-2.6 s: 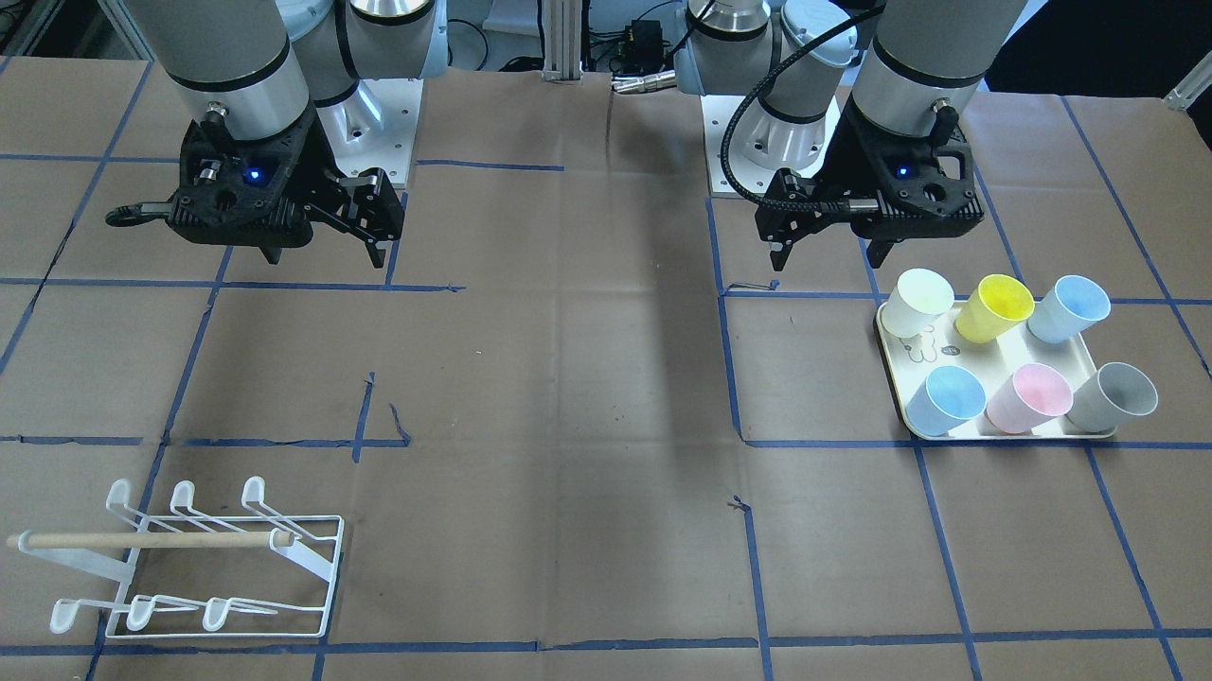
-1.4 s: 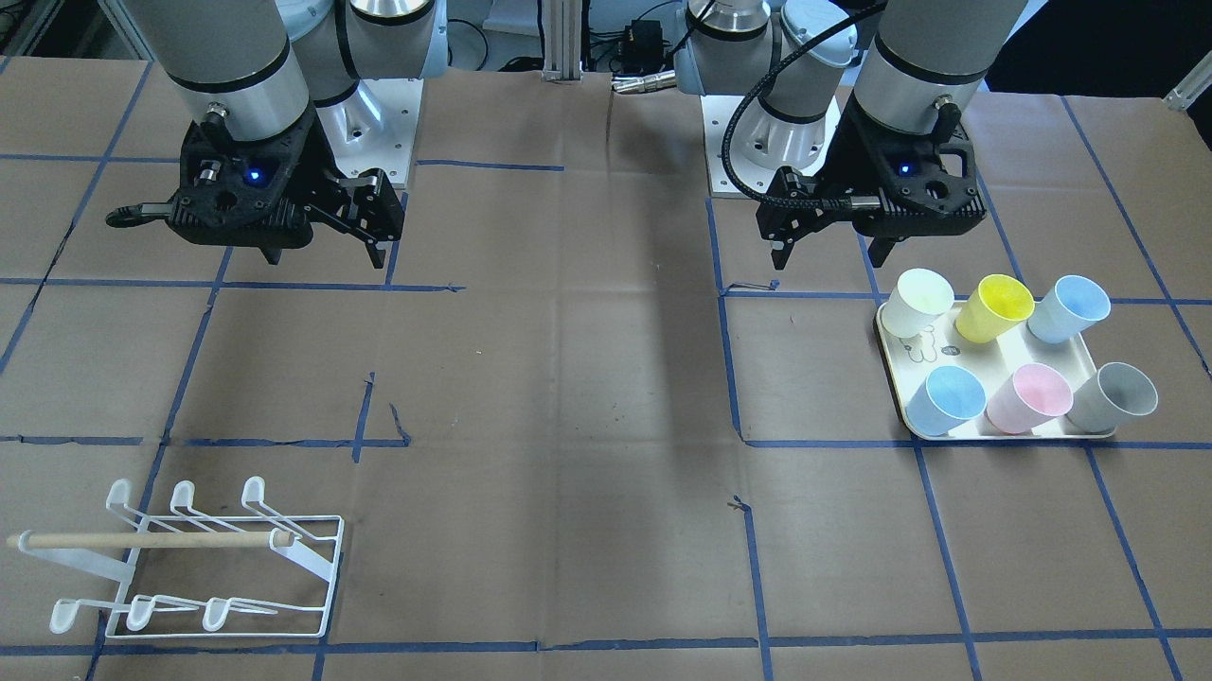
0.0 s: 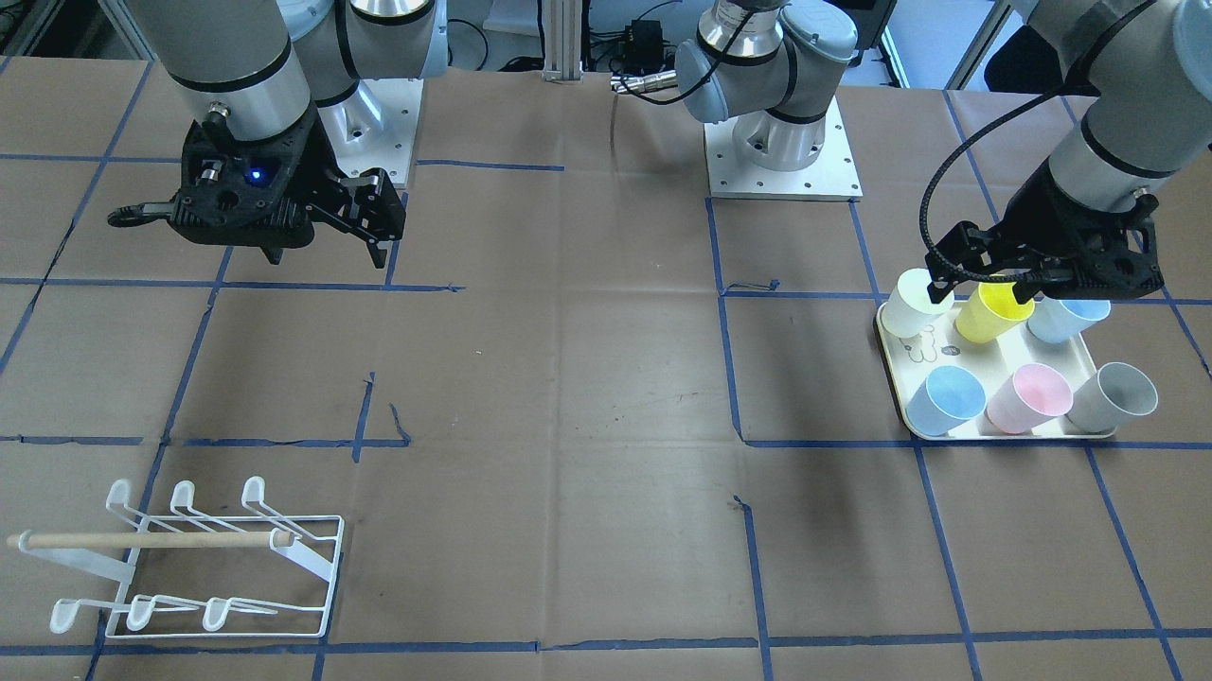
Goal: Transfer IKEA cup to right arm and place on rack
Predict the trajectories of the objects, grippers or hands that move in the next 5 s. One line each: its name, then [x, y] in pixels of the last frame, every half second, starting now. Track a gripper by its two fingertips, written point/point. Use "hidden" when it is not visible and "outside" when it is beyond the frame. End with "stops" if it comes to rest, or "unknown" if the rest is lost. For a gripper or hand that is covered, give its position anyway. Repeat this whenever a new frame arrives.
light blue cup: [945, 401] [945, 401] [945, 401] [945, 401] [945, 401] [962, 401] [984, 400] [1007, 399] [996, 414] [981, 430] [902, 439]
robot's left gripper: [1011, 297]/[934, 297] [999, 337]/[926, 335] [983, 365]/[915, 362] [967, 385]/[901, 382] [952, 385]/[888, 383] [952, 387]/[904, 386] [938, 390]/[937, 390] [979, 381]/[977, 381] [1039, 356]/[1037, 356] [994, 386]/[992, 386] [884, 437]/[881, 436]
robot's right gripper: [379, 259]/[285, 256] [378, 259]/[285, 256] [379, 259]/[285, 256] [380, 262]/[287, 258] [384, 285]/[290, 280] [389, 310]/[301, 294] [412, 338]/[331, 322] [452, 352]/[379, 351] [482, 334]/[425, 348] [489, 277]/[455, 299] [475, 244]/[465, 269]

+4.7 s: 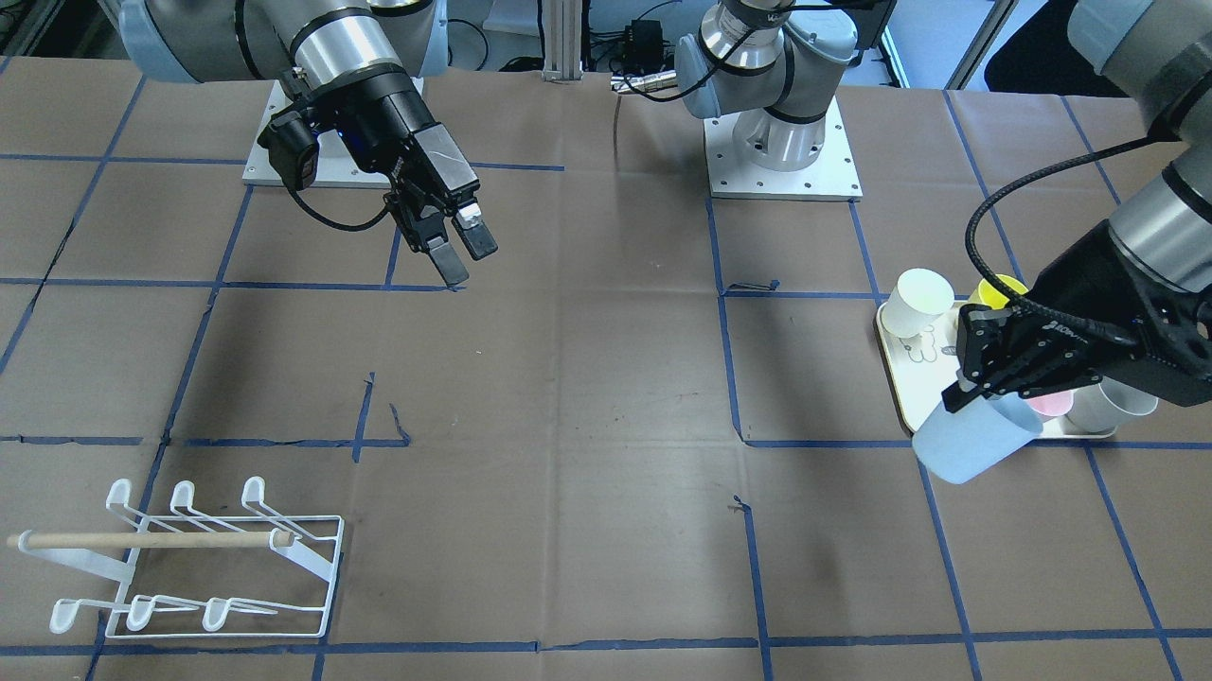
light blue cup: [975, 437] [855, 440] [734, 444] [657, 407] [598, 355] [573, 340] [566, 338] stops
robot's left gripper: [951, 407]/[949, 406] [839, 445]/[837, 443] [724, 423]/[722, 421] [624, 357]/[623, 355] [591, 322]/[590, 320] [568, 309]/[566, 306] [558, 304]/[557, 302] stops
robot's right gripper: [485, 258]/[461, 282] [471, 244]/[464, 269] [471, 253]/[464, 276] [462, 256]/[463, 274] [458, 262]/[472, 273] [480, 263]/[488, 273] [512, 285]/[514, 290] [530, 316]/[528, 317] [535, 340]/[533, 338] [541, 349]/[537, 345] [550, 350]/[545, 347]

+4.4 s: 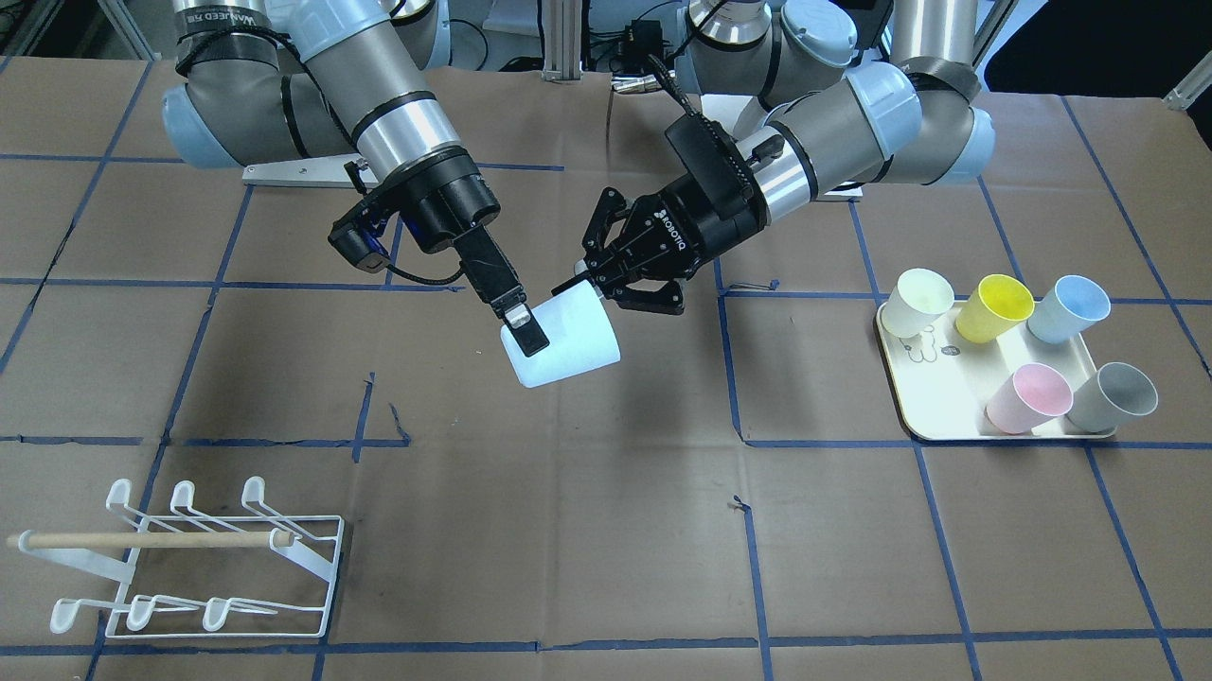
light blue cup: [561, 337] [561, 337] [561, 337] [561, 336] [562, 335] [536, 365] [478, 416] [370, 491] [263, 565] [203, 606] [199, 608]
robot's left gripper: [557, 304]/[556, 302] [557, 304]/[556, 302] [557, 304]/[556, 302] [560, 309]/[553, 297] [593, 333]/[554, 265] [701, 375]/[639, 297] [807, 433]/[728, 364] [920, 482]/[827, 448] [912, 405]/[822, 395] [903, 315]/[811, 314] [941, 304]/[849, 306]
robot's right gripper: [539, 349]/[536, 346] [549, 349]/[544, 346] [551, 353]/[547, 350] [551, 353]/[547, 350] [551, 353]/[547, 351] [546, 359]/[541, 358] [478, 432]/[460, 434] [375, 504]/[329, 508] [270, 578]/[195, 586] [220, 633]/[134, 643] [188, 650]/[104, 657]

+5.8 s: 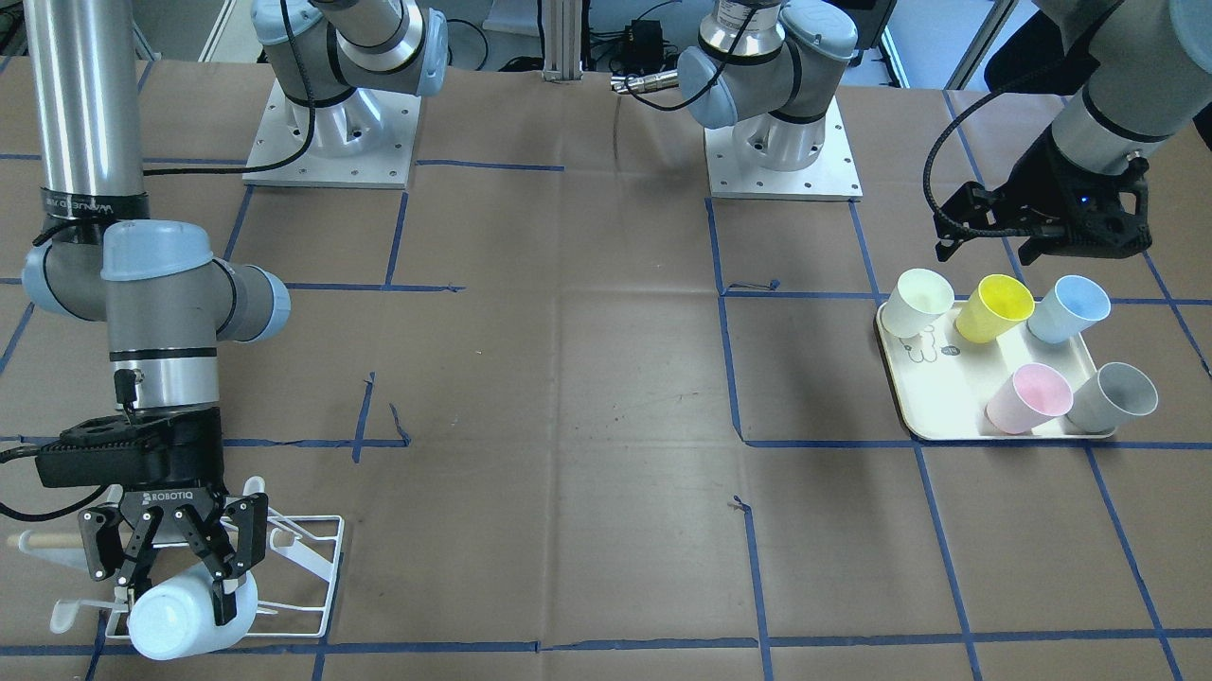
light blue cup: [193, 611] [204, 615] [215, 619] [226, 624] stops
white cup: [917, 303] [917, 303] [917, 303] [917, 303] [917, 303] [918, 303] [926, 308] [959, 308] [1024, 305] [1054, 381] [984, 415]
robot's left gripper: [1016, 259]/[940, 256] [980, 230]/[908, 227] [970, 249]/[903, 248] [937, 276]/[875, 275] [930, 288]/[871, 287] [924, 290]/[874, 290] [905, 292]/[899, 292] [935, 297]/[933, 297] [1003, 282]/[1000, 282] [1063, 330]/[1061, 330] [980, 413]/[977, 412]
robot's right gripper: [221, 622]/[146, 628] [236, 612]/[135, 619] [233, 596]/[126, 605] [232, 505]/[113, 522] [306, 393]/[204, 422] [384, 302]/[316, 344] [393, 278]/[371, 317] [384, 272]/[388, 312] [368, 270]/[395, 309] [366, 278]/[393, 314] [366, 282]/[394, 317]

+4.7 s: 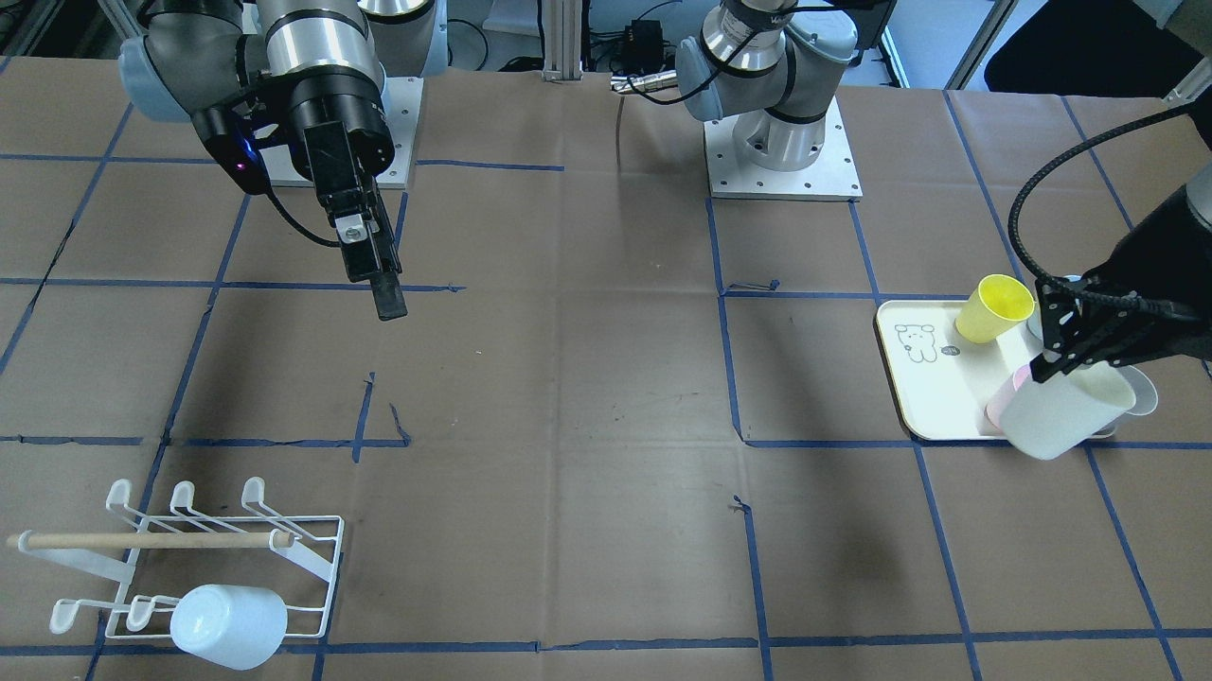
white cup: [1066, 411] [931, 419] [796, 427] [701, 416] [659, 382] [616, 347] [588, 323] stops
robot's left gripper: [1042, 371]/[1040, 370] [931, 423]/[929, 422] [780, 404]/[778, 401] [659, 351]/[657, 348] [602, 297]/[601, 295] [587, 288]/[586, 285] stops
robot's right gripper: [366, 280]/[394, 316] [367, 285]/[394, 319] [369, 295]/[395, 326] [371, 303]/[398, 331] [408, 317]/[429, 333] [451, 311]/[466, 321] [464, 294]/[476, 301] [504, 283]/[510, 286] [535, 279]/[537, 282] [557, 310]/[555, 308] [564, 335]/[560, 329]

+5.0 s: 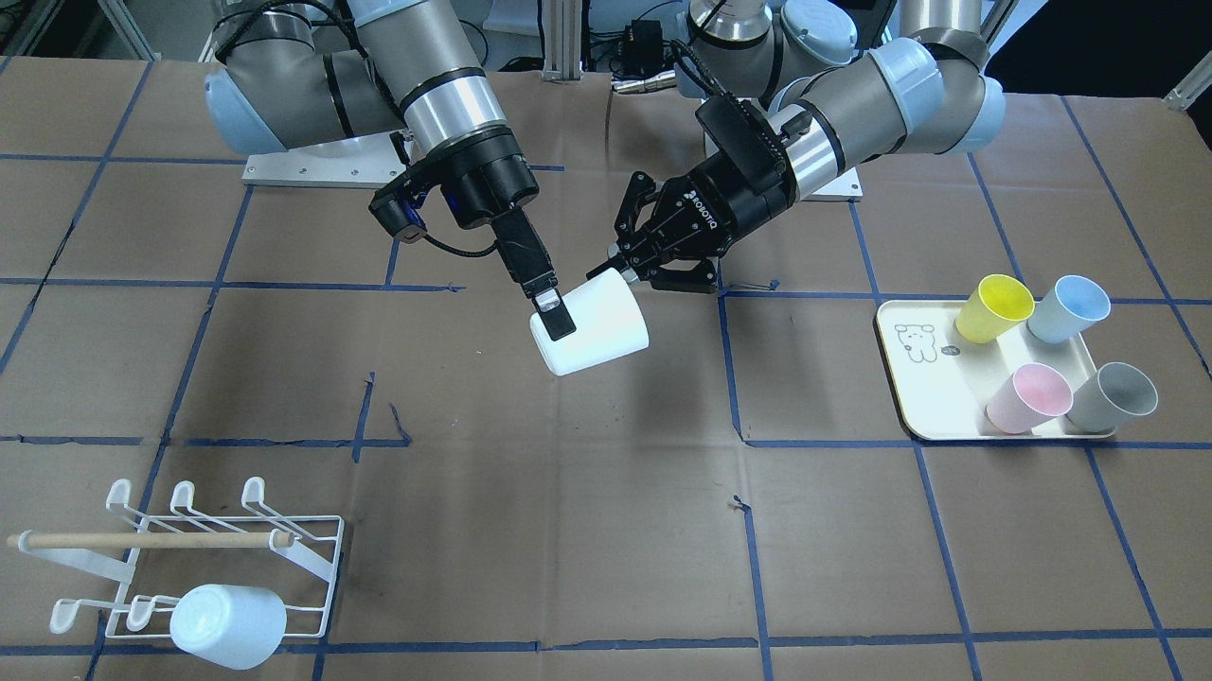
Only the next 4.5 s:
white cup: [591, 323] [591, 323] [591, 322] [591, 321] [591, 319] [591, 318] [589, 324] [582, 342] [482, 394] [368, 451]
robot's left gripper: [591, 288]/[590, 286] [591, 287]/[590, 285] [591, 286]/[590, 284] [592, 285]/[590, 283] [592, 284]/[590, 282] [599, 295]/[584, 271] [640, 317]/[588, 242] [764, 366]/[694, 296] [886, 404]/[797, 352] [923, 366]/[828, 336]
robot's right gripper: [563, 334]/[560, 328] [568, 343]/[563, 336] [570, 344]/[564, 336] [571, 346]/[565, 339] [572, 349]/[568, 344] [573, 349]/[569, 344] [573, 349]/[569, 344] [567, 364]/[563, 358] [491, 431]/[473, 427] [387, 476]/[345, 478]

